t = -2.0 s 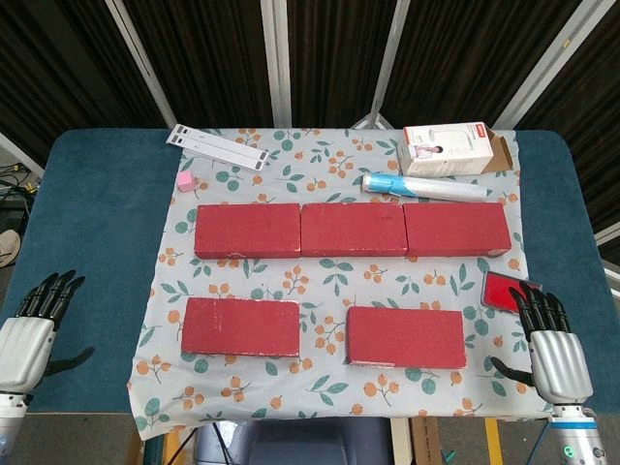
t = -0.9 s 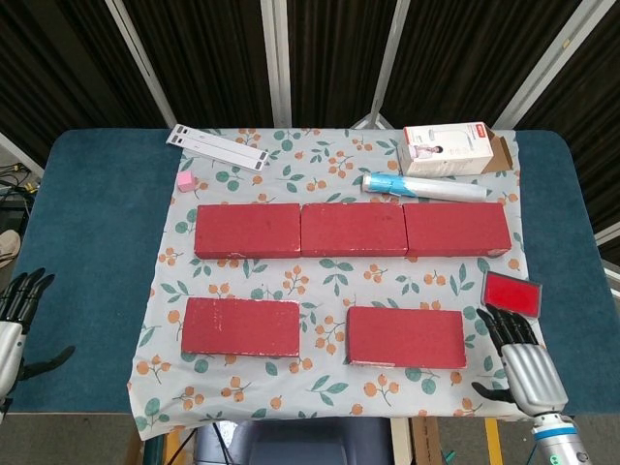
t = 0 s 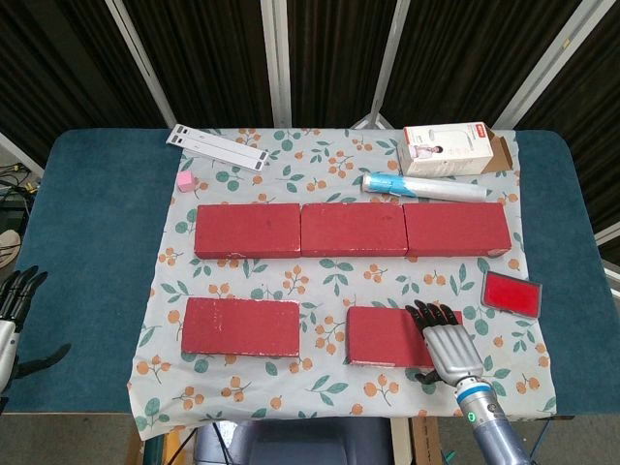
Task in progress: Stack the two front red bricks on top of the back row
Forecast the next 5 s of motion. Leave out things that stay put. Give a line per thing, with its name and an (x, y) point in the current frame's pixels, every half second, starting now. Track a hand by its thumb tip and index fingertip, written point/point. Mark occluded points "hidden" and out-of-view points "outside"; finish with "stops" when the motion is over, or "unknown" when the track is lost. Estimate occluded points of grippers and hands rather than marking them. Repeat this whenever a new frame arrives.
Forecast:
red brick with pale chipped side: (406, 337) (406, 337) (406, 334) (409, 333) (415, 304) (401, 256) (386, 230) (378, 218) (383, 218) (385, 220) (386, 222)
left robot hand: (70, 345)/(46, 273) (71, 344)/(48, 272) (73, 344)/(53, 272) (75, 345)/(55, 273) (74, 343)/(54, 271) (71, 335)/(49, 265) (68, 330)/(45, 261) (70, 328)/(47, 261) stops
right robot hand: (417, 376)/(407, 306) (405, 370)/(392, 303) (404, 366)/(390, 300) (407, 363)/(393, 301) (412, 336)/(399, 271) (400, 288)/(387, 222) (385, 257)/(373, 198) (378, 242)/(364, 186) (383, 242)/(369, 186) (385, 244)/(371, 188) (385, 246)/(373, 190)

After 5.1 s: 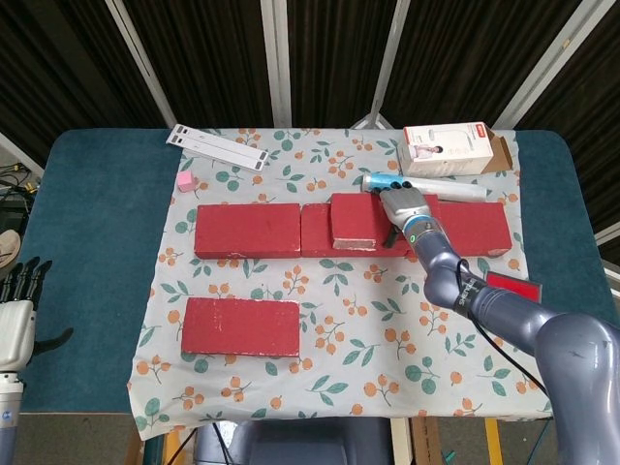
left robot hand: (73, 329)/(51, 262) (73, 329)/(51, 262) (73, 329)/(51, 262) (70, 329)/(47, 261) (75, 330)/(51, 261) (95, 338)/(83, 263) (150, 352)/(171, 277) (172, 354)/(208, 285) (188, 359)/(226, 293) (203, 359)/(238, 294) (213, 351)/(243, 286)
right robot hand: (386, 246)/(373, 190) (387, 246)/(373, 188) (387, 247)/(375, 189) (388, 245)/(375, 183) (430, 273)/(424, 202) (480, 344)/(493, 272) (506, 353)/(532, 283) stops

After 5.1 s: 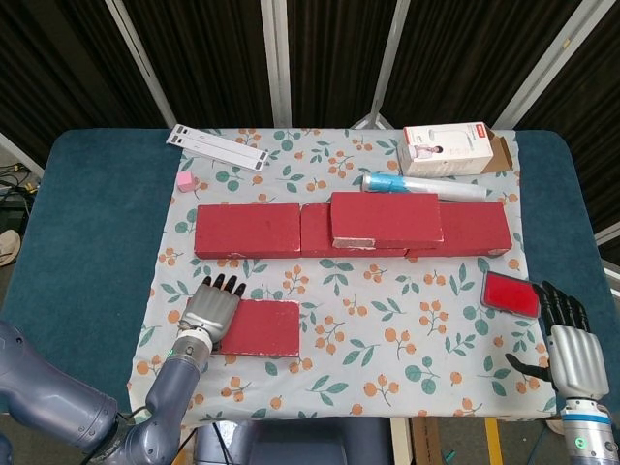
red brick with scuffed edges: (241, 327) (241, 327) (241, 327) (241, 327) (240, 325) (239, 314) (237, 280) (243, 230) (254, 201) (262, 207) (260, 214)
left robot hand: (215, 350)/(244, 285) (218, 354)/(247, 291) (219, 357)/(248, 295) (219, 359)/(249, 296) (217, 356)/(247, 293) (215, 344)/(245, 283) (212, 312)/(240, 247) (219, 259)/(243, 197) (231, 225)/(255, 168) (240, 228)/(265, 175) (240, 237)/(265, 183)
right robot hand: (506, 355)/(534, 285) (505, 353)/(534, 284) (507, 352)/(537, 282) (507, 350)/(538, 282) (505, 349)/(536, 281) (503, 348)/(535, 280) (506, 347)/(539, 280) (513, 345)/(548, 279) stops

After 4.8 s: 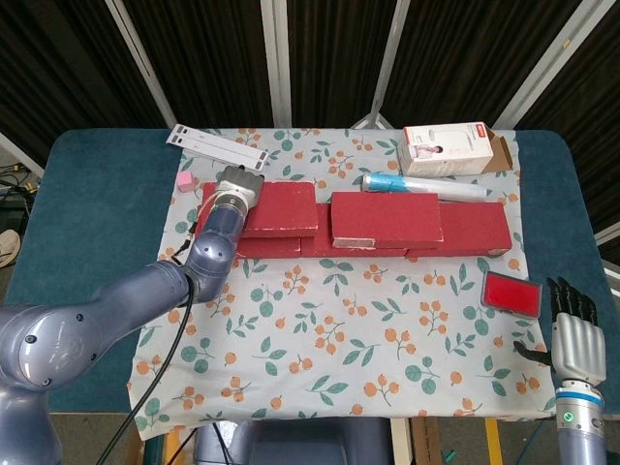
red brick with scuffed edges: (259, 210) (264, 217) (271, 219) (274, 221) (277, 222) stops
left robot hand: (237, 232)/(263, 178) (244, 240)/(269, 186) (250, 243)/(275, 189) (253, 244)/(278, 191) (256, 245)/(281, 192) (257, 245)/(283, 192) (257, 243)/(282, 188) (259, 243)/(284, 187) (259, 243)/(284, 186) (260, 243)/(284, 186) (269, 236)/(289, 183)

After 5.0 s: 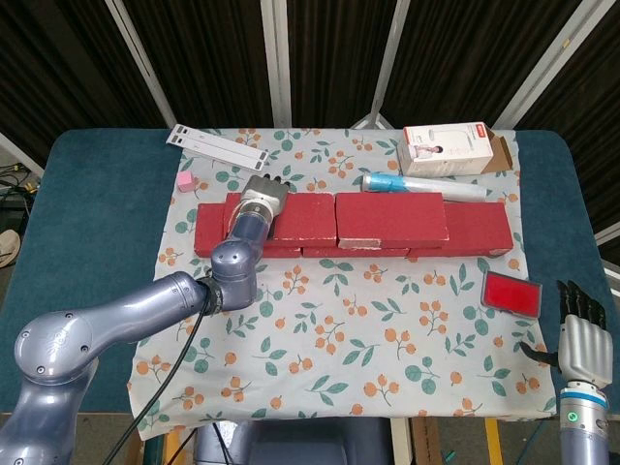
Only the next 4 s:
left robot hand: (269, 236)/(289, 183) (234, 225)/(255, 167) (179, 242)/(195, 195) (191, 251)/(208, 201) (203, 258)/(222, 208) (209, 260)/(229, 209) (203, 259)/(223, 208) (167, 265)/(181, 206) (125, 274)/(131, 208)
right robot hand: (521, 343)/(558, 281) (515, 344)/(551, 282) (511, 344)/(546, 282) (510, 345)/(545, 283) (512, 344)/(547, 282) (512, 344)/(548, 283) (511, 345)/(546, 283) (505, 345)/(536, 282) (499, 344)/(526, 280)

